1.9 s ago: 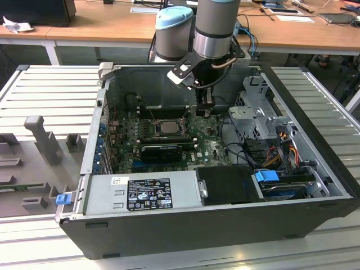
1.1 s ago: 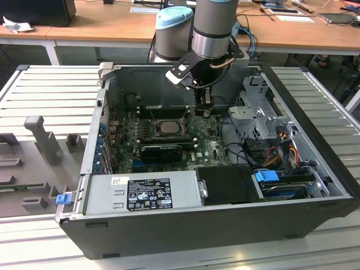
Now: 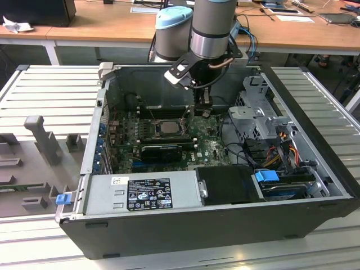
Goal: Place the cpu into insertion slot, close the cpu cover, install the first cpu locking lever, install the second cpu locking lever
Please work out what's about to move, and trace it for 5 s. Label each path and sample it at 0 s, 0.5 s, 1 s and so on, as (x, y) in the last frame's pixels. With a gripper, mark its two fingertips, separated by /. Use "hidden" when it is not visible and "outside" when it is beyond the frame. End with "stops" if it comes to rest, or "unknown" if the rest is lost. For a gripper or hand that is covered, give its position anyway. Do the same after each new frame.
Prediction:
metal CPU socket cover: (185, 118) (185, 118) (184, 118) (184, 118) (184, 118) (184, 118) (183, 118) (183, 118) (183, 118) (182, 118) (173, 125)
gripper: (198, 116)/(198, 116) (197, 116)/(197, 116) (197, 116)/(197, 116) (196, 116)/(196, 116) (196, 116)/(196, 116) (195, 116)/(195, 116) (194, 116)/(194, 116) (193, 116)/(193, 116) (192, 116)/(192, 116) (190, 116)/(190, 116) (186, 117)/(186, 117)

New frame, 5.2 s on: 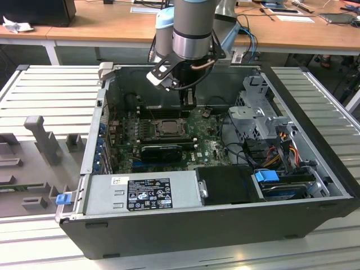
gripper: (184, 117)/(184, 117) (179, 122)/(179, 121) (174, 122)/(174, 122) (171, 122)/(171, 122) (169, 122)/(169, 122) (167, 122)/(167, 122) (167, 122)/(167, 121) (167, 121)/(167, 121) (167, 120)/(167, 120) (167, 117)/(167, 117) (167, 114)/(167, 114)

